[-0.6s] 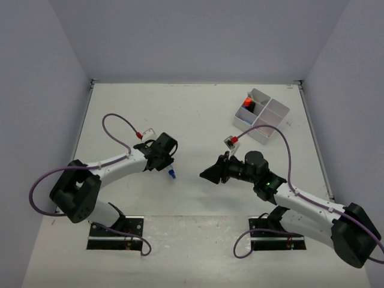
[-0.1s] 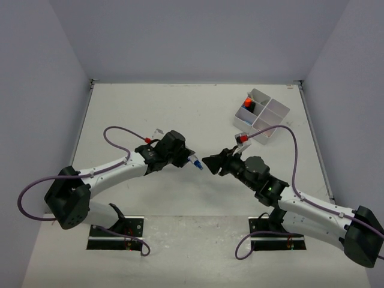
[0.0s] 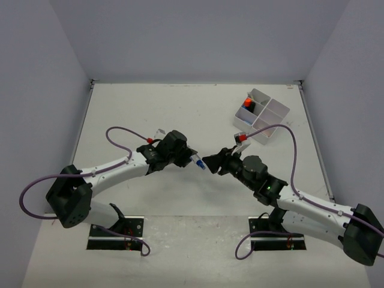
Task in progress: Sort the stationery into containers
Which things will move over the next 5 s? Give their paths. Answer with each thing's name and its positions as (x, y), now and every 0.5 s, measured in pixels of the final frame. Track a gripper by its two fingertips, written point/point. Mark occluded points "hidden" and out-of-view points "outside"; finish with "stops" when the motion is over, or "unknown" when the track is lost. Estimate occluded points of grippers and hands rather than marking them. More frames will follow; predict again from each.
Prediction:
clear bottle with blue cap: (196, 160) (198, 158) (199, 157) (201, 156) (220, 145) (263, 120) (275, 118) (276, 116) (273, 118) (273, 120) hidden
robot's left gripper: (192, 157)/(195, 152) (194, 155)/(197, 150) (196, 154)/(199, 150) (196, 153)/(200, 146) (193, 146)/(206, 130) (162, 155)/(181, 146) (152, 161)/(173, 156) (150, 163)/(171, 159) (145, 162)/(166, 157) (130, 167)/(149, 156) (126, 162)/(132, 157)
robot's right gripper: (203, 158)/(210, 156) (199, 163)/(206, 161) (199, 158)/(202, 157) (200, 156)/(203, 156) (216, 149)/(219, 150) (262, 120)/(266, 121) (275, 119)/(279, 120) (274, 117)/(277, 118) (270, 117)/(278, 119) (258, 99)/(278, 103) (223, 127)/(239, 125)

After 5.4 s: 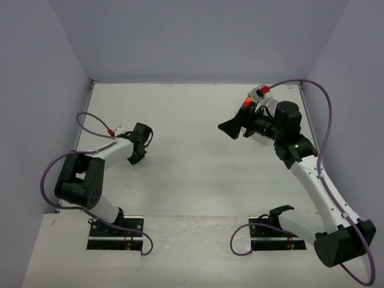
clear tape roll: hidden hidden (175, 144) (182, 145) (210, 128) (279, 103) (278, 107) (278, 108) hidden hidden hidden
robot's left gripper: (133, 160)/(135, 159) (149, 157)/(149, 157) (173, 145)/(173, 145) (174, 147)/(174, 147) (152, 138)/(170, 132) (131, 151)/(151, 145) (126, 153)/(148, 147) (125, 152)/(146, 147) (125, 153)/(146, 148) (125, 153)/(147, 148) (116, 138)/(140, 133)
robot's right gripper: (220, 125)/(232, 120) (189, 145)/(201, 142) (174, 145)/(185, 144) (176, 144)/(178, 144) (214, 123)/(217, 124) (284, 101)/(285, 104) (283, 105)/(282, 108) (282, 108)/(281, 111) (282, 109)/(280, 114) (283, 99)/(279, 109) (263, 102)/(278, 115)

